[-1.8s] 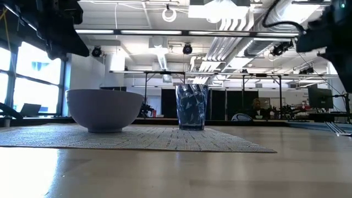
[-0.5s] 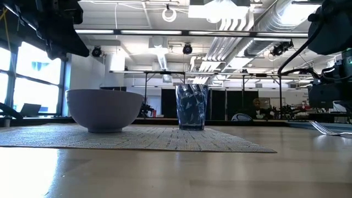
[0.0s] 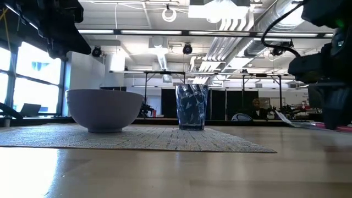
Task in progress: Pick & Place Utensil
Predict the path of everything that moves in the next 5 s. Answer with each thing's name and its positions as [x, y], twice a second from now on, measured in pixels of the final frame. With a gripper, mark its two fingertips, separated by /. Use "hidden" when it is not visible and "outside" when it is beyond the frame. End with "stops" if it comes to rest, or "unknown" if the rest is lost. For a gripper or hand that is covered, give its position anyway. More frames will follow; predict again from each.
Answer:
red-handled fork: [325, 126] [319, 131] [284, 107] [220, 73] [146, 60] [119, 75] [115, 78] [118, 83] stops
robot's left gripper: [90, 52]/[90, 50] [90, 52]/[90, 50] [90, 52]/[90, 50] [90, 52]/[90, 50] [92, 49]/[92, 47] [98, 44]/[98, 42] stops
robot's right gripper: [332, 132]/[336, 133] [320, 138]/[323, 138] [291, 117]/[293, 116] [218, 72]/[220, 73] [131, 75]/[134, 76] [121, 79]/[125, 81] [120, 84]/[123, 86] stops

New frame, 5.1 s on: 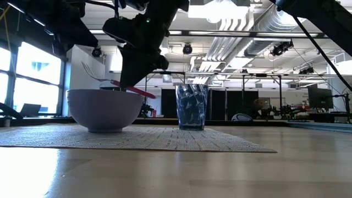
red-handled fork: [118, 84] [120, 85] [123, 90] [125, 95] [141, 107] [160, 119] [155, 113] [150, 108] [134, 103] [118, 98] [109, 95]
lavender bowl: [105, 110] [105, 110] [107, 109] [110, 108] [119, 105] [130, 101] [126, 103] [120, 105] [114, 107] [108, 109] [104, 111]
robot's left gripper: [97, 44]/[98, 42] [97, 44]/[98, 42] [97, 44]/[98, 42] [97, 44]/[98, 42] [97, 44]/[97, 42] [97, 44]/[97, 42] [97, 44]/[97, 42] [97, 43]/[97, 41] [91, 42]/[92, 40] [86, 44]/[86, 42] [86, 45]/[86, 43]
robot's right gripper: [121, 87]/[124, 88] [124, 89]/[127, 90] [124, 98]/[127, 99] [129, 100]/[132, 101] [127, 102]/[132, 103] [122, 86]/[131, 88] [108, 77]/[117, 81] [97, 85]/[108, 88] [91, 78]/[101, 81] [108, 68]/[117, 71] [216, 37]/[220, 43]

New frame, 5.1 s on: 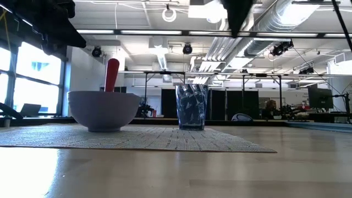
robot's right gripper: [229, 33]/[232, 40] outside outside outside outside outside outside outside outside outside [348, 150]/[351, 149]

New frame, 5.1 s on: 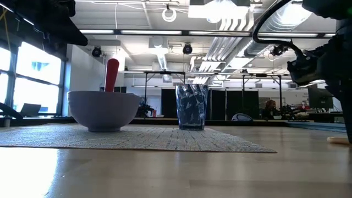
red-handled fork: [109, 95] [109, 95] [109, 95] [109, 95] [109, 95] [108, 94] [105, 93] [102, 92] stops
wooden-handled spoon: [343, 141] [347, 139] [349, 139] [272, 101] [196, 63] [132, 38] [118, 63] [103, 88] [94, 103] stops
robot's left gripper: [87, 43]/[87, 41] [87, 43]/[87, 41] [87, 44]/[87, 41] [87, 43]/[87, 41] [87, 44]/[87, 42] [89, 32]/[89, 30] [82, 29]/[82, 27] [81, 30]/[81, 28] [81, 30]/[81, 28] [84, 33]/[85, 32] [104, 45]/[105, 44]
robot's right gripper: [350, 149]/outside outside outside outside [218, 69]/[221, 70] [120, 31]/[123, 33] [93, 67]/[96, 69] [88, 83]/[93, 84] [93, 85]/[102, 87] [121, 47]/[127, 49] [165, 37]/[168, 37]

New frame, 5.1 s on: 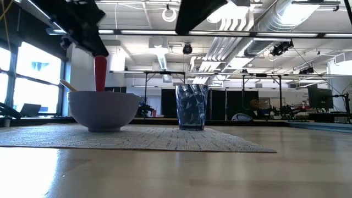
pink straw: hidden hidden hidden hidden hidden hidden hidden [139, 65] [173, 36] [189, 48] [200, 66]
robot's left gripper: [107, 53]/[108, 53] [113, 89]/[115, 89] [100, 107]/[103, 109] [103, 115]/[100, 118] [106, 123]/[99, 125] [99, 124]/[99, 124] [108, 105]/[107, 105] [144, 61]/[144, 61] [176, 7]/[176, 7] [193, 19]/[193, 19] [194, 35]/[195, 31]
robot's right gripper: [176, 36]/[178, 36] [211, 40]/[213, 40] [223, 32]/[223, 32] [220, 38]/[221, 38] [229, 28]/[229, 28] [226, 26]/[226, 27] [223, 25]/[224, 25] [222, 18]/[222, 18] [218, 15]/[218, 15] [216, 14]/[216, 14] [222, 15]/[222, 15]

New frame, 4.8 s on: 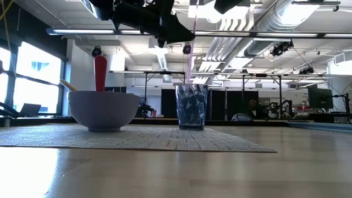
pink straw: [191, 58] [212, 78] stops
robot's left gripper: [194, 38]/[195, 36] [180, 16]/[179, 9] [130, 1]/outside [94, 7]/[92, 4] [80, 16]/[77, 13] [92, 26]/[90, 23] [94, 37]/[92, 35] [94, 49]/[94, 49] [86, 49]/[86, 49] stops
robot's right gripper: [217, 13]/[218, 13] [222, 18]/[222, 18] [169, 50]/[169, 51] [158, 42]/[158, 43] outside [261, 19]/[260, 20] [272, 33]/[271, 34] [271, 38]/[271, 38] stops

